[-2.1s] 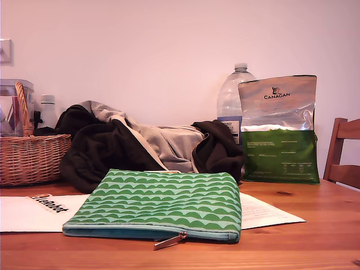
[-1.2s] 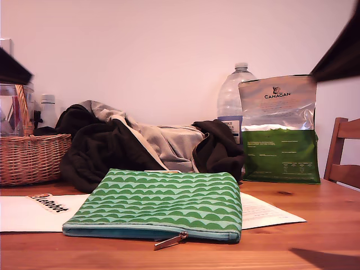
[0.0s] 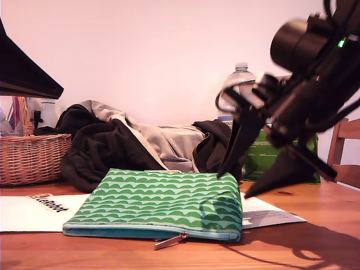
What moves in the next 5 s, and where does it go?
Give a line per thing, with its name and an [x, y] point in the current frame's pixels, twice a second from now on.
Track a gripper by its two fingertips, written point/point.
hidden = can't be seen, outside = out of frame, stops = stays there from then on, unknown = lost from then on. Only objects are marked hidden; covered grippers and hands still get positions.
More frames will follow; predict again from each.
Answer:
green patterned zipper pouch: [161, 205] [160, 205] [157, 203] [141, 190] [132, 177] [127, 170] [117, 158] [117, 157] [117, 157] [118, 156] [118, 147]
white sheet with printed text: [214, 212] [214, 212] [212, 212] [204, 214] stops
robot's left gripper: [60, 93]/[60, 93] [60, 94]/[60, 94] [59, 96]/[59, 96] [59, 111]/[59, 111] [98, 143]/[98, 142] [120, 160]/[130, 155] [154, 151]/[154, 151] [148, 156]/[148, 156] [131, 148]/[131, 148] [119, 140]/[120, 140] [122, 157]/[123, 157]
robot's right gripper: [217, 177]/[242, 195] [216, 204]/[241, 222] [217, 206]/[227, 213] [199, 183]/[201, 184] [178, 146]/[179, 147] [169, 127]/[170, 129] [152, 107]/[153, 108] stops

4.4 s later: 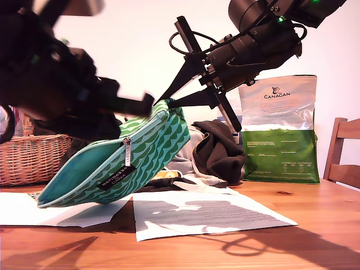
green patterned zipper pouch: [118, 157] [118, 149] [119, 141] [119, 132] [116, 133] [114, 132] [112, 132] [113, 131] [119, 133] [124, 134] [133, 142]
robot's left gripper: [118, 134]/[118, 134] [129, 160]/[129, 160] [108, 107]/[108, 107] [104, 112]/[105, 110] [111, 103]/[121, 98] [108, 124]/[119, 121] [100, 124]/[111, 122] [97, 120]/[107, 116] [114, 127]/[125, 124] [122, 124]/[124, 124] [122, 145]/[124, 144]
robot's right gripper: [153, 107]/[154, 109] [153, 107]/[154, 109] [145, 92]/[146, 94] [141, 70]/[142, 71] [133, 69]/[134, 71] [130, 69]/[130, 70] [130, 69]/[131, 70] [130, 69]/[131, 70] [130, 69]/[131, 70] [130, 69]/[131, 70] [136, 81]/[137, 82]

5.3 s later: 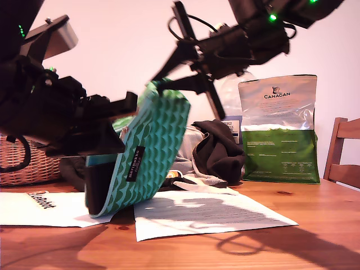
green patterned zipper pouch: [137, 149] [141, 150] [145, 154] [148, 160] [152, 161] [157, 147] [169, 159] [176, 171] stops
robot's left gripper: [122, 151]/[123, 150] [107, 157]/[108, 156] [102, 164]/[103, 164] [100, 167]/[101, 167] [114, 158]/[115, 158] [141, 99]/[141, 99] [158, 65]/[158, 65] [148, 90]/[148, 90] [152, 93]/[153, 93] [148, 103]/[148, 103] [149, 104]/[149, 104]
robot's right gripper: [148, 86]/[149, 88] [159, 93]/[159, 94] [181, 101]/[181, 103] [194, 113]/[195, 114] [196, 97]/[204, 115] [193, 88]/[200, 108] [181, 83]/[188, 106] [181, 85]/[188, 106] [183, 55]/[190, 69] [197, 113]/[197, 109] [208, 144]/[207, 139]

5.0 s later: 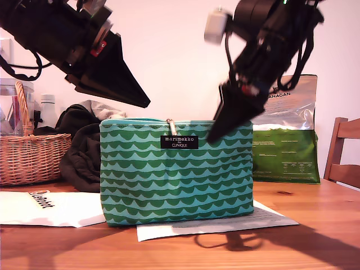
robot's left gripper: [149, 104]/[149, 104] [166, 110]/[172, 105] [168, 124]/[168, 124] [175, 134]/[175, 134] [177, 154]/[177, 153] [182, 138]/[182, 138] [180, 108]/[180, 108] [157, 57]/[157, 57] [165, 114]/[168, 118] [162, 124]/[169, 137] [154, 131]/[161, 124]

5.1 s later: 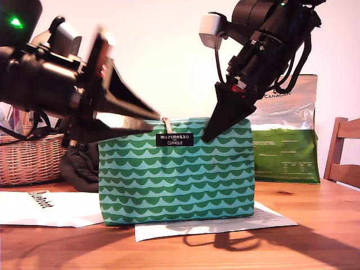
green patterned zipper pouch: [176, 170] [176, 170] [176, 170] [177, 170] [177, 170] [180, 171] [189, 172] [189, 172] [188, 171] [182, 171] [179, 171]
white sheet with printed text: [203, 214] [203, 214] [203, 214] [203, 214] [203, 214] [205, 214] [214, 213] [214, 213] [214, 213] [207, 214] [203, 214]
robot's left gripper: [155, 128]/[161, 118] [167, 146]/[171, 133] [171, 143]/[174, 128] [178, 129]/[180, 117] [179, 127]/[179, 127] [171, 120]/[171, 119] [150, 115]/[150, 115] [177, 128]/[177, 128] [179, 159]/[179, 159] [185, 143]/[185, 143] [188, 112]/[188, 112]
robot's right gripper: [203, 142]/[203, 141] [202, 141]/[202, 141] [202, 141]/[202, 141] [202, 141]/[202, 141] [202, 141]/[202, 141] [211, 145]/[211, 145] [217, 146]/[217, 146] [217, 146]/[217, 145] [214, 145]/[214, 144] [201, 145]/[201, 144] [201, 145]/[202, 145]

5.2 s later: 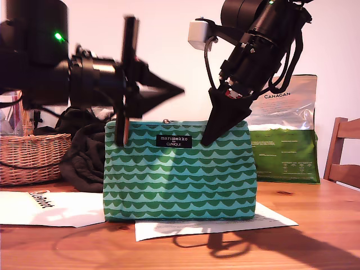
robot's left gripper: [182, 88]/[182, 88] [171, 79]/[171, 79] [157, 60]/[157, 60] [178, 79]/[183, 78] [186, 113]/[191, 112] [181, 119]/[186, 119] [184, 128]/[185, 128] [178, 119]/[179, 119] [160, 117]/[161, 117] [144, 118]/[144, 118] [146, 113]/[147, 113]
robot's right gripper: [202, 146]/[202, 145] [202, 146]/[202, 146] [202, 146]/[202, 146] [203, 147]/[203, 146] [203, 147]/[203, 146] [202, 146]/[202, 146] [201, 146]/[201, 146] [200, 145]/[200, 145] [202, 145]/[202, 145] [208, 147]/[208, 147] [210, 148]/[210, 148]

